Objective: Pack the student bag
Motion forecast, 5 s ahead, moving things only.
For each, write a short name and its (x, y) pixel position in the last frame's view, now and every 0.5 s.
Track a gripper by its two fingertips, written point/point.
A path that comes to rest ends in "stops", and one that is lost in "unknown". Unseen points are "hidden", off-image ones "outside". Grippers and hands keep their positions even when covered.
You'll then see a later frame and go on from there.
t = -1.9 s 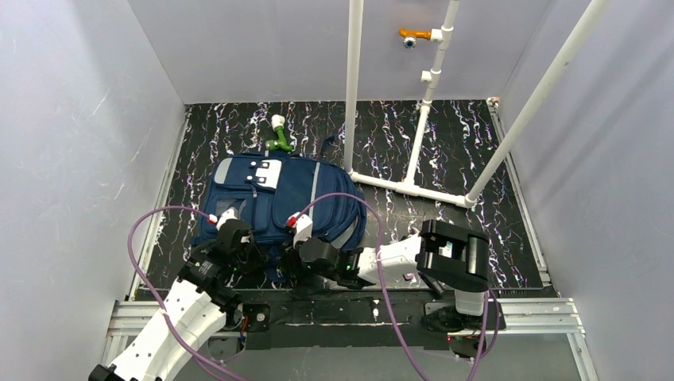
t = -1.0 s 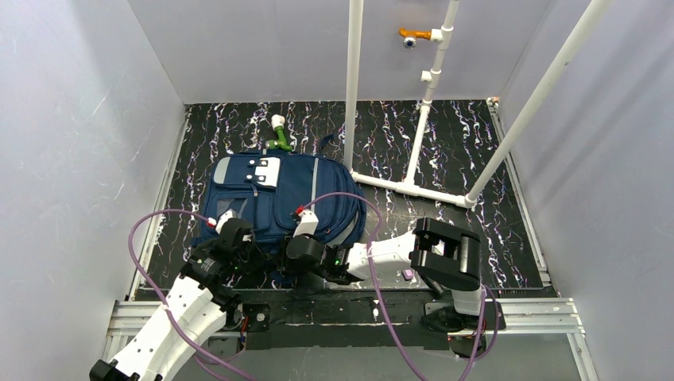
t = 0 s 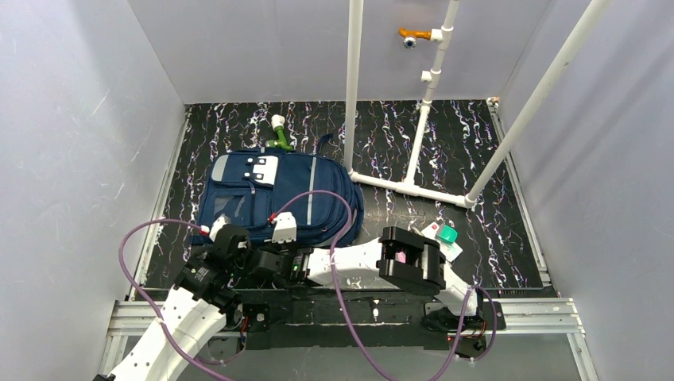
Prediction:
navy blue backpack: (277, 203) (276, 204) (275, 205) (273, 207) (271, 208) (267, 210) (265, 211) (259, 211) (255, 211) stops
left gripper: (258, 256)/(254, 264) (258, 252)/(254, 260) (254, 249)/(250, 257) (250, 248)/(245, 257) (302, 244)/(282, 267) (335, 258)/(329, 269) (336, 259)/(331, 266) (310, 264)/(306, 269) (297, 268)/(294, 272) stops
right gripper: (240, 267)/(242, 278) (271, 272)/(275, 285) (305, 271)/(310, 283) (339, 256)/(343, 264) (346, 241)/(349, 248) (336, 248)/(340, 254) (333, 248)/(337, 254) (349, 222)/(353, 230) (342, 222)/(339, 244) (323, 229)/(324, 257) (308, 243)/(314, 254)

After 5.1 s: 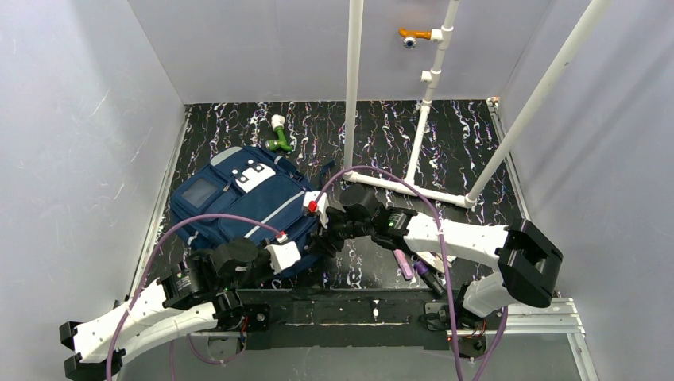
navy blue backpack: (254, 211) (253, 211) (253, 213) (254, 214) (253, 215) (248, 219) (238, 222) (227, 224) (246, 220) (258, 221) (258, 221)
left gripper: (294, 269)/(291, 274) (287, 260)/(284, 266) (315, 251)/(311, 257) (319, 250)/(315, 256) (314, 249)/(310, 256) (270, 262)/(267, 268) (248, 270)/(244, 275) (232, 276)/(229, 282) (304, 251)/(297, 263) (337, 233)/(324, 256) (340, 225)/(329, 244)
right gripper: (306, 245)/(313, 254) (307, 246)/(312, 252) (314, 245)/(319, 252) (317, 245)/(321, 252) (317, 242)/(321, 248) (312, 220)/(315, 225) (301, 205)/(304, 211) (288, 193)/(292, 200) (314, 190)/(325, 211) (338, 187)/(347, 218) (344, 189)/(351, 217)

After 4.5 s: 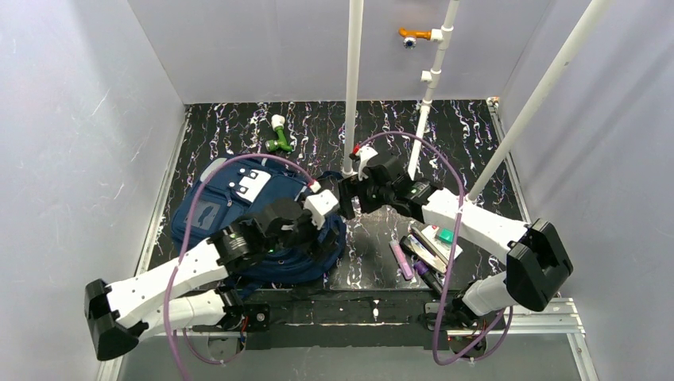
navy blue backpack: (258, 221) (258, 221) (258, 221) (258, 221) (258, 221) (258, 221) (257, 222) (255, 226) (258, 234) (264, 241) (264, 240)
left gripper: (337, 234)/(323, 257) (340, 226)/(328, 245) (342, 217)/(333, 233) (345, 209)/(338, 220) (344, 208)/(336, 221) (337, 204)/(329, 216) (326, 210)/(319, 219) (304, 228)/(298, 234) (289, 246)/(284, 252) (278, 260)/(273, 266) (276, 262)/(272, 268)
right gripper: (338, 187)/(347, 218) (344, 189)/(351, 217) (350, 190)/(355, 217) (355, 191)/(359, 216) (362, 197)/(366, 220) (362, 199)/(366, 222) (358, 196)/(360, 218) (350, 188)/(347, 213) (329, 191)/(329, 217) (312, 194)/(322, 220) (305, 201)/(315, 223)

